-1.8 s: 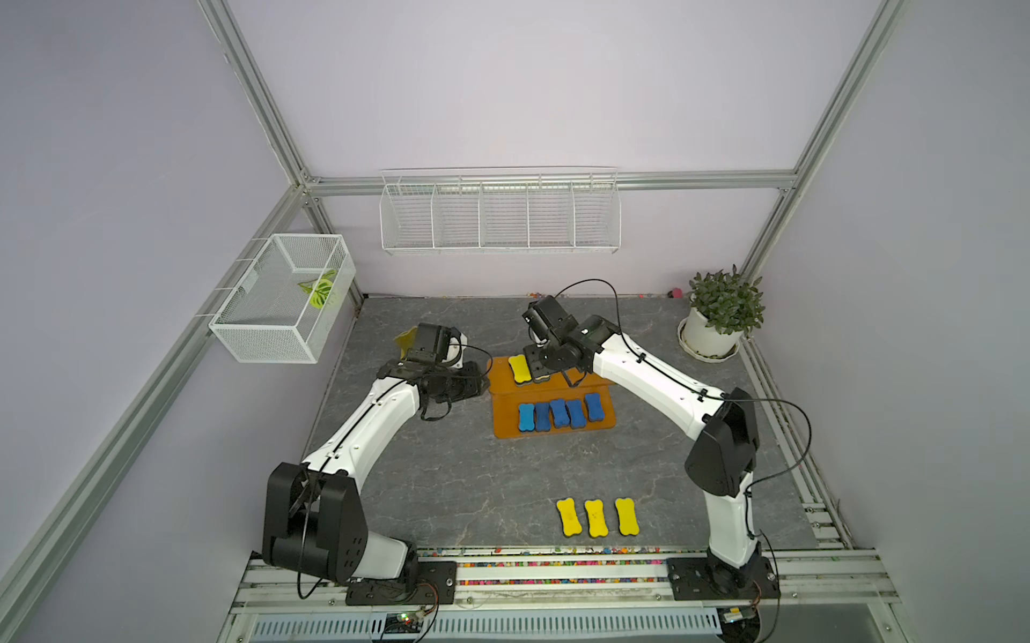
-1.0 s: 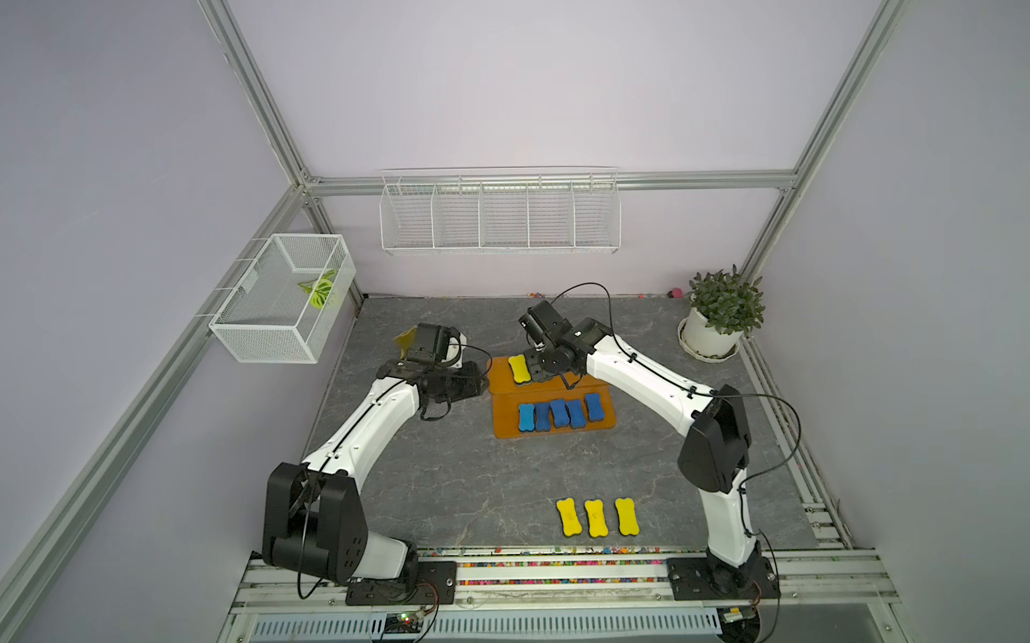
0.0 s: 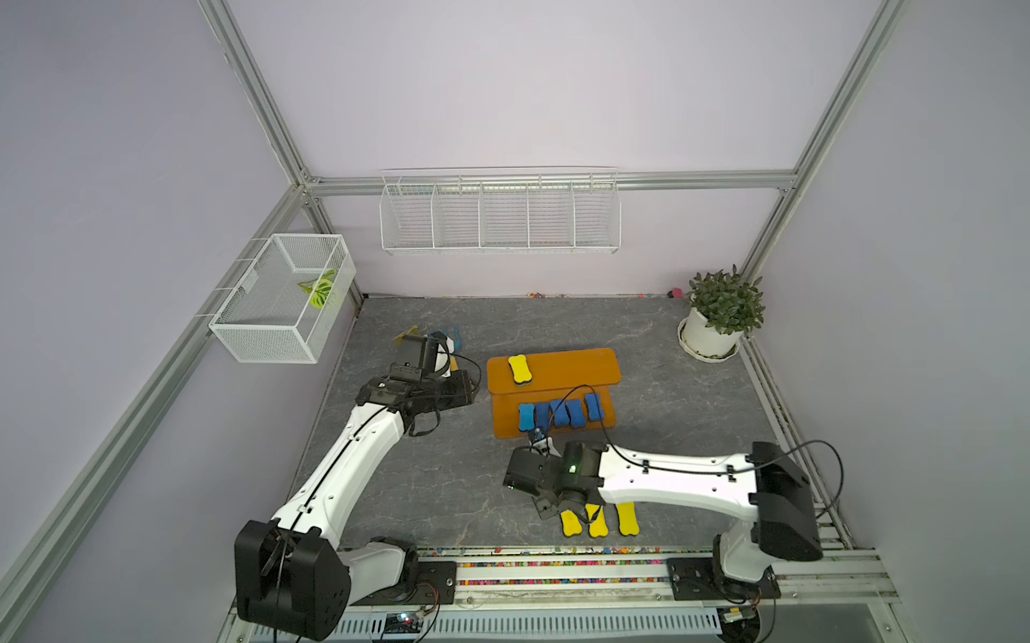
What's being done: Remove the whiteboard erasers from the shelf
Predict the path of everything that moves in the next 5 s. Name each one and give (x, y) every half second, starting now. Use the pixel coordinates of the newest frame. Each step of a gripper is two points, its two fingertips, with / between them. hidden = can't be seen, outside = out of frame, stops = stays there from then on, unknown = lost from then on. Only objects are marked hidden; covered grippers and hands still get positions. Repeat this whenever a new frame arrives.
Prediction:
yellow bone-shaped eraser: (520, 368) (520, 368) (520, 368) (520, 368) (520, 368) (520, 368) (520, 368) (520, 368) (520, 371) (512, 402) (503, 450)
left gripper: (475, 397)/(473, 384) (475, 397)/(473, 384) (476, 397)/(474, 384) (476, 397)/(475, 384) (479, 395)/(477, 382) (488, 386)/(488, 374) (506, 366)/(513, 358) (513, 368)/(527, 364) (512, 372)/(530, 369) (504, 401)/(521, 398) (495, 447)/(509, 443)
right gripper: (536, 510)/(552, 505) (528, 518)/(547, 512) (525, 527)/(544, 519) (522, 535)/(544, 527) (525, 501)/(546, 493) (543, 448)/(560, 439) (589, 389)/(592, 373) (604, 380)/(604, 364) stops

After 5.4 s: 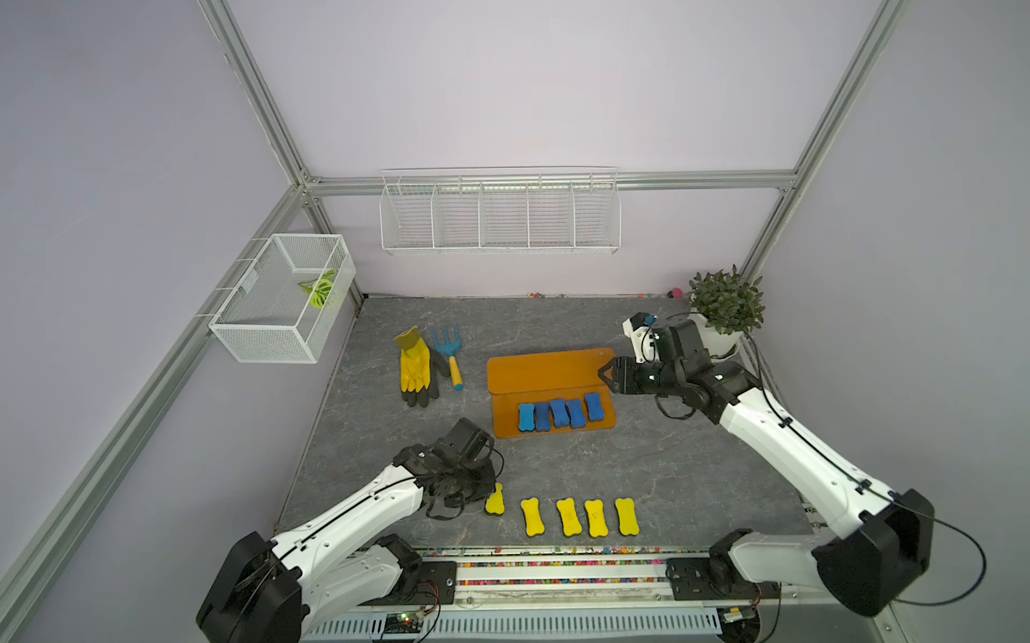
blue bone-shaped eraser: (594, 407) (594, 407) (594, 407) (593, 406) (586, 399) (581, 393) (579, 389) stops
blue bone-shaped eraser: (576, 413) (576, 413) (576, 413) (576, 413) (571, 408) (567, 403) (565, 399) stops
left gripper: (486, 497)/(497, 489) (494, 511)/(505, 502) (496, 490)/(505, 479) (493, 359)/(492, 348) (495, 375)/(492, 363) stops
right gripper: (602, 381)/(602, 367) (610, 384)/(610, 370) (608, 384)/(608, 370) (606, 367)/(606, 355) (591, 357)/(591, 346) (586, 350)/(587, 339) (594, 347)/(595, 335) (602, 343)/(603, 332) (605, 372)/(607, 360) (596, 382)/(598, 371) (590, 384)/(591, 373)

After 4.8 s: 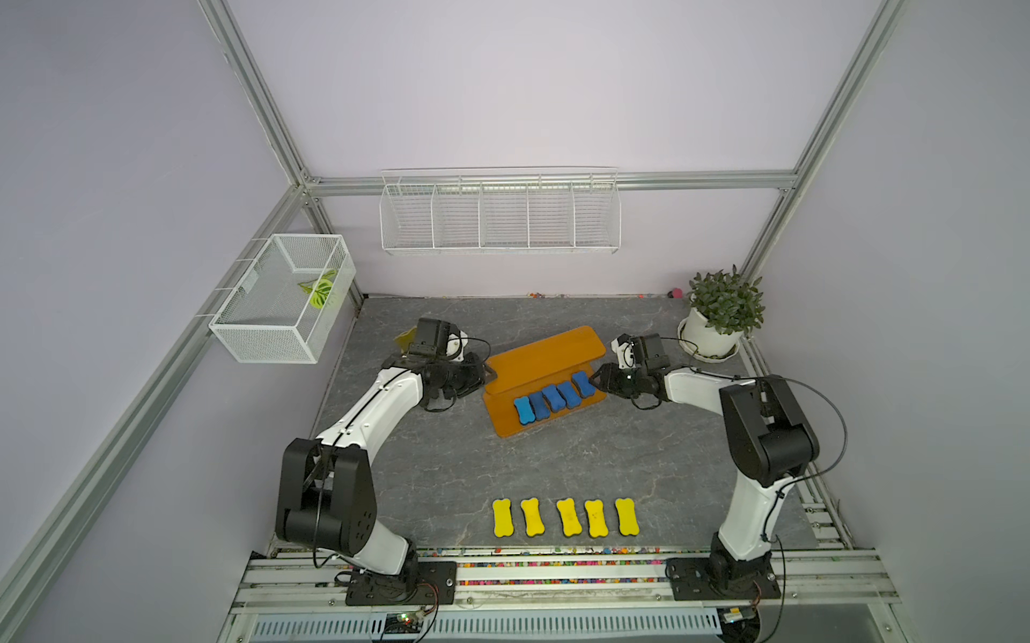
blue bone-shaped eraser: (583, 384) (583, 384) (583, 385) (589, 393) (607, 429) (611, 443) (616, 457) stops
right gripper: (591, 384)/(592, 373) (589, 385)/(591, 374) (590, 388)/(591, 377) (596, 398)/(596, 388) (615, 434)/(615, 424) (618, 446)/(617, 436) (622, 458)/(620, 449) (605, 439)/(604, 428) (585, 407)/(585, 394) stops

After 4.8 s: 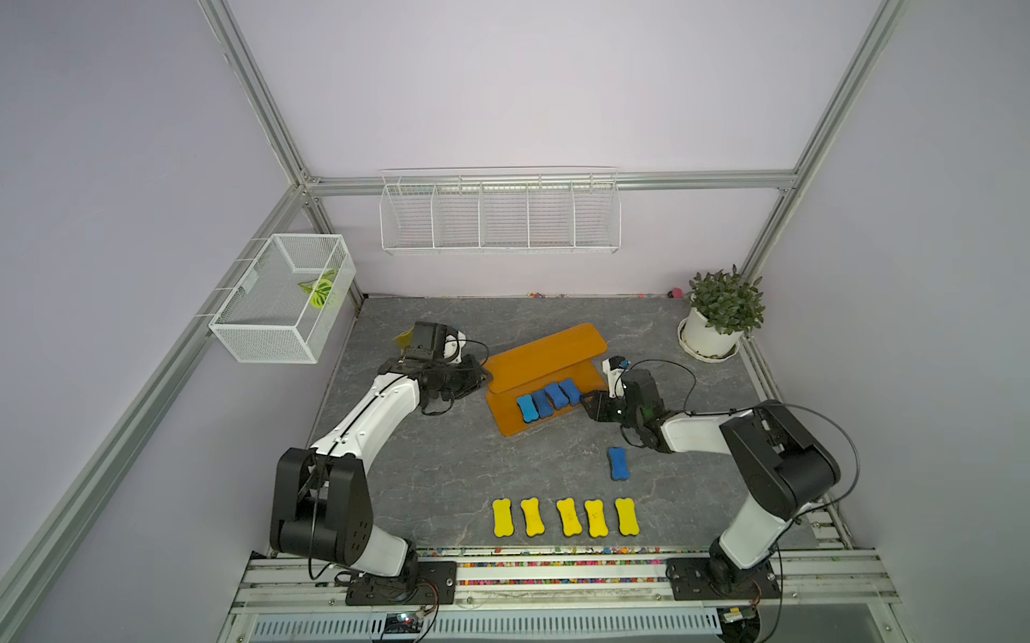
blue bone-shaped eraser: (571, 392) (570, 392) (568, 391) (568, 391) (576, 402) (583, 439) (586, 462) stops
right gripper: (583, 405)/(583, 394) (579, 402)/(579, 393) (578, 401)/(576, 391) (579, 400)/(577, 391) (588, 414)/(586, 404) (596, 454)/(595, 443) (597, 473)/(596, 462) (591, 459)/(590, 447) (584, 445)/(584, 432) (578, 431)/(577, 418) (571, 416)/(570, 405)

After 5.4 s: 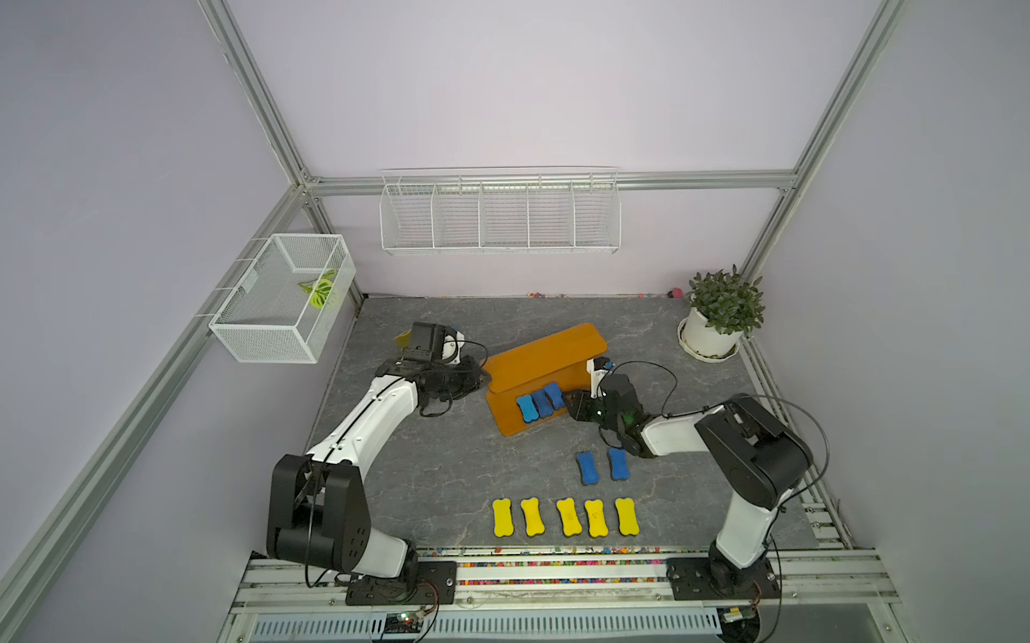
blue bone-shaped eraser: (555, 395) (554, 394) (556, 395) (562, 397) (563, 428) (563, 462) (562, 470) stops
right gripper: (566, 405)/(565, 394) (563, 404)/(562, 394) (565, 405)/(563, 395) (574, 409)/(571, 398) (576, 440)/(574, 428) (576, 471)/(574, 460) (574, 478)/(573, 467) (572, 484)/(570, 471) (570, 489)/(568, 476) (566, 466)/(564, 454) (560, 436)/(559, 423)

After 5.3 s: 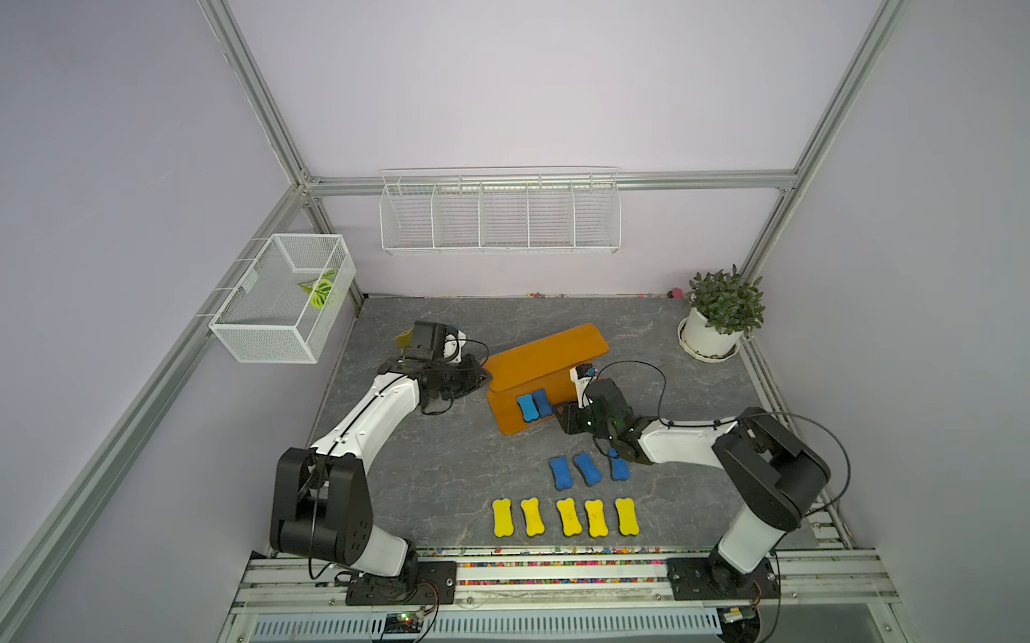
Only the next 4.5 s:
blue bone-shaped eraser: (542, 403) (542, 402) (541, 400) (543, 402) (546, 404) (531, 439) (536, 463) (531, 473) stops
right gripper: (557, 418)/(555, 405) (549, 415)/(545, 403) (547, 413)/(544, 403) (552, 414)/(549, 405) (557, 416)/(553, 406) (544, 450)/(541, 439) (549, 471)/(546, 460) (544, 479)/(541, 468) (540, 484)/(538, 472) (538, 487)/(536, 474)

